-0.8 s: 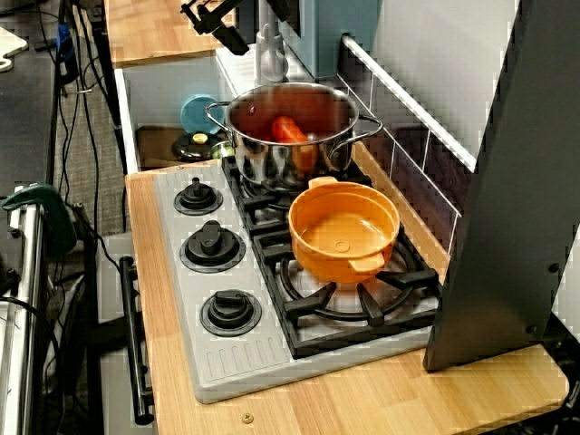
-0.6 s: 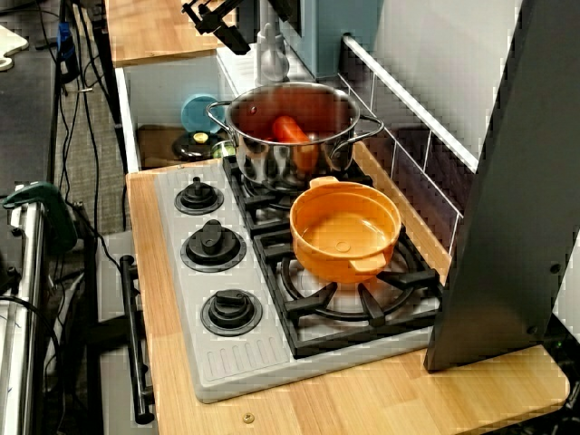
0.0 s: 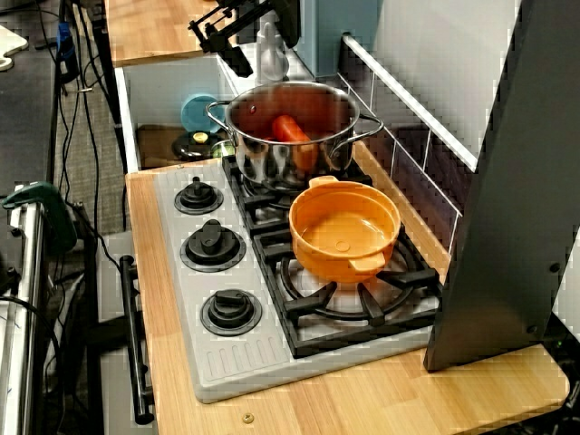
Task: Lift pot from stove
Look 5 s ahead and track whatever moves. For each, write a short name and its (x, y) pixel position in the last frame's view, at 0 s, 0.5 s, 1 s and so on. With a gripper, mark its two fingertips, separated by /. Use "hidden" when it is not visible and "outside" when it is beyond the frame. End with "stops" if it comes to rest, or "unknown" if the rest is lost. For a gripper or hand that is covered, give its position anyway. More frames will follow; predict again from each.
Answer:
orange plastic pot: (344, 230) (344, 230) (344, 230) (344, 230) (344, 230) (344, 230) (344, 230) (344, 230) (344, 230) (341, 223) (338, 214)
black robot gripper: (247, 75)/(293, 45) (237, 88)/(288, 61) (235, 127)/(288, 96) (233, 166)/(287, 132) (237, 192)/(293, 159) (243, 216)/(301, 184) (257, 221)/(314, 193) (264, 229)/(321, 200) (270, 250)/(324, 223) (283, 254)/(316, 230) (288, 250)/(310, 231)

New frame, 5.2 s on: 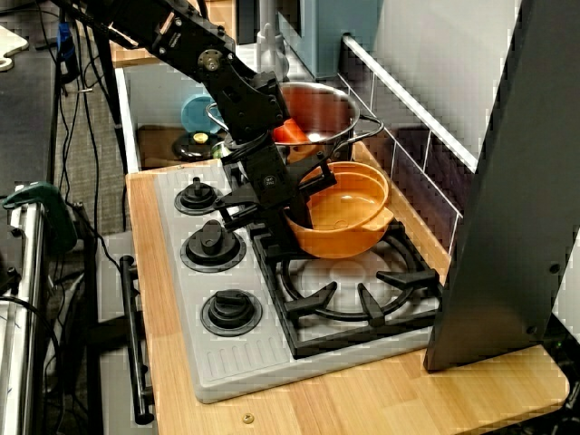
orange plastic pot: (336, 209) (335, 199) (338, 168) (337, 147) (333, 132) (327, 110) (322, 82) (319, 32) (317, 4) stops
black robot gripper: (289, 248)/(307, 230) (287, 236)/(303, 212) (287, 205)/(303, 178) (286, 185)/(300, 154) (283, 170)/(296, 137) (277, 148)/(289, 112) (273, 123)/(283, 84) (268, 74)/(277, 29) (266, 39)/(275, 0) stops

